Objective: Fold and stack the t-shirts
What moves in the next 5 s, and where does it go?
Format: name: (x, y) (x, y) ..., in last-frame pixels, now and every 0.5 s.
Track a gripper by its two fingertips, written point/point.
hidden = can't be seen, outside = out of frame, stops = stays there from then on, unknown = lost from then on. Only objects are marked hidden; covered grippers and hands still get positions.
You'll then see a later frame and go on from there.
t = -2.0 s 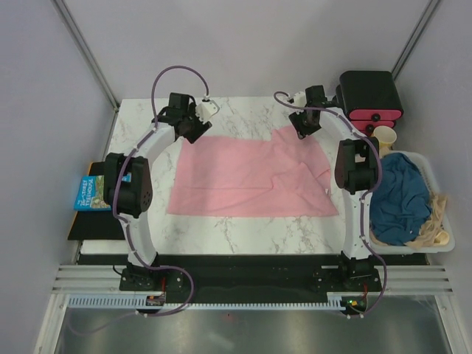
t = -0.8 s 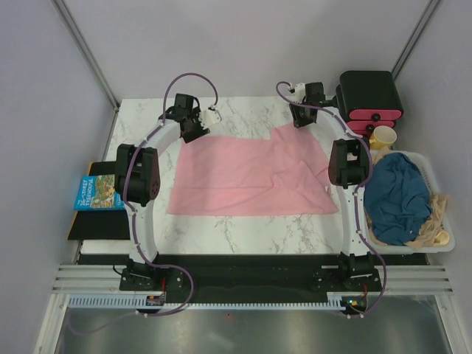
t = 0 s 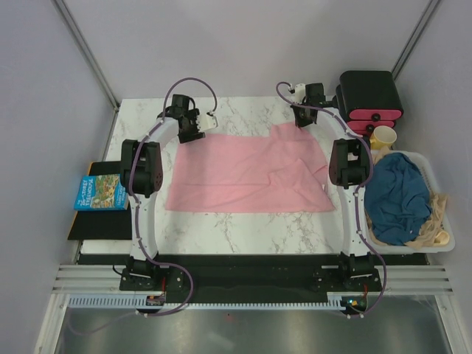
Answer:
robot's left gripper: (185, 124)/(189, 139) (187, 135)/(187, 135) (189, 135)/(190, 137) (187, 126)/(193, 133) (180, 122)/(189, 132) (180, 124)/(189, 133) (181, 128)/(189, 134) (184, 131)/(191, 137) (189, 137)/(189, 138) (186, 135)/(186, 135) (183, 129)/(183, 129)
robot's right gripper: (296, 125)/(296, 125) (296, 126)/(296, 126) (291, 128)/(291, 128) (291, 128)/(291, 128) (291, 128)/(291, 128) (290, 129)/(290, 129) stops

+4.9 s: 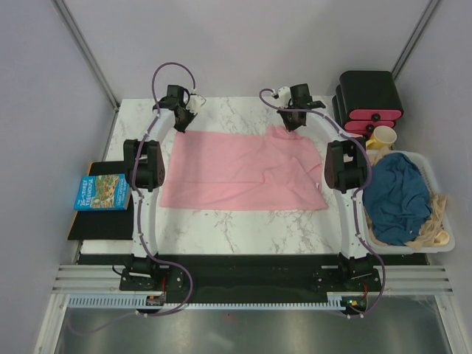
pink t-shirt: (245, 170) (245, 170) (246, 170) (245, 176) (245, 184) stops
robot's left gripper: (183, 129)/(183, 129) (185, 128)/(185, 128) (183, 132)/(183, 132) (179, 149)/(179, 149) (174, 155)/(174, 155) (173, 154)/(173, 154) (172, 157)/(172, 157) (169, 159)/(171, 163) (168, 163)/(169, 166) stops
robot's right gripper: (287, 128)/(287, 128) (288, 125)/(288, 125) (295, 117)/(295, 117) (302, 144)/(302, 144) (304, 178)/(304, 178) (298, 183)/(298, 183) (299, 186)/(299, 185) (300, 192)/(301, 185) (297, 198)/(297, 191) (285, 204)/(286, 197) (279, 204)/(280, 196)

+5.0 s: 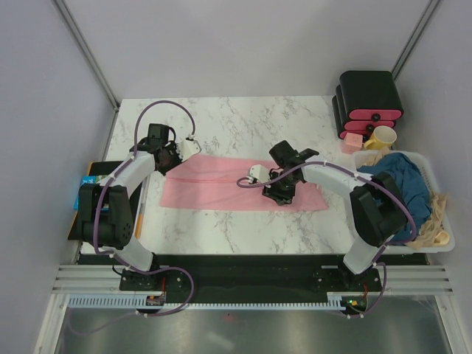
robot's left gripper: (168, 164)/(170, 168) (168, 164)/(170, 168) (168, 164)/(170, 168) (168, 164)/(170, 168) (169, 164)/(171, 168) (170, 165)/(172, 168) (170, 166)/(172, 169) (174, 174)/(175, 178) (175, 172)/(176, 176) (175, 176)/(176, 180) (175, 176)/(176, 181)
robot's right gripper: (278, 205)/(279, 196) (281, 205)/(282, 198) (284, 199)/(284, 199) (289, 192)/(289, 192) (292, 179)/(292, 179) (296, 179)/(296, 179) (298, 196)/(298, 187) (297, 197)/(296, 188) (296, 195)/(296, 186) (294, 192)/(294, 184) (294, 192)/(294, 183)

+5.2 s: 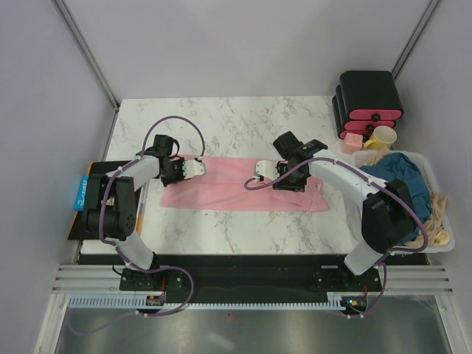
robot's left gripper: (175, 178)/(176, 182) (175, 179)/(175, 179) (176, 170)/(176, 170) (175, 168)/(175, 168) (172, 173)/(172, 173) (171, 174)/(171, 174) (166, 180)/(166, 186) (165, 169)/(166, 188) (169, 168)/(170, 184) (167, 155)/(170, 168) (166, 149)/(171, 162)
robot's right gripper: (294, 191)/(294, 183) (293, 191)/(293, 182) (293, 191)/(293, 182) (293, 190)/(293, 182) (293, 190)/(293, 182) (294, 190)/(294, 182) (295, 190)/(295, 182) (299, 190)/(300, 180) (298, 189)/(299, 180) (298, 178)/(301, 170) (314, 153)/(320, 148)

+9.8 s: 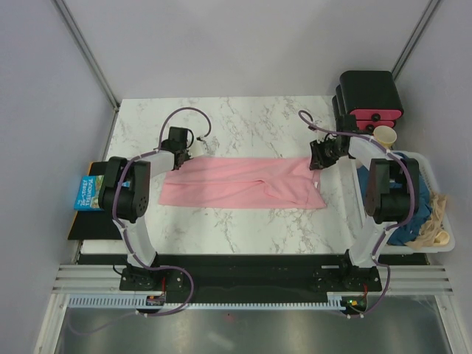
pink t-shirt: (243, 182) (243, 182) (243, 182) (243, 182) (243, 182) (244, 183) (245, 184) (245, 184) (245, 182) (247, 173) (251, 164)
robot's left gripper: (166, 149)/(170, 158) (167, 149)/(170, 157) (166, 149)/(170, 157) (166, 148)/(169, 157) (166, 148)/(169, 157) (166, 148)/(169, 157) (166, 147)/(169, 156) (156, 123)/(169, 143) (152, 127)/(165, 148) (150, 129)/(163, 150) (149, 132)/(162, 153)
robot's right gripper: (310, 168)/(313, 167) (312, 169)/(315, 167) (309, 164)/(312, 163) (310, 163)/(310, 163) (315, 168)/(315, 168) (319, 175)/(323, 172) (327, 169)/(332, 165) (310, 174)/(310, 174) (305, 187)/(305, 187) (305, 167)/(305, 167) (302, 131)/(302, 131)

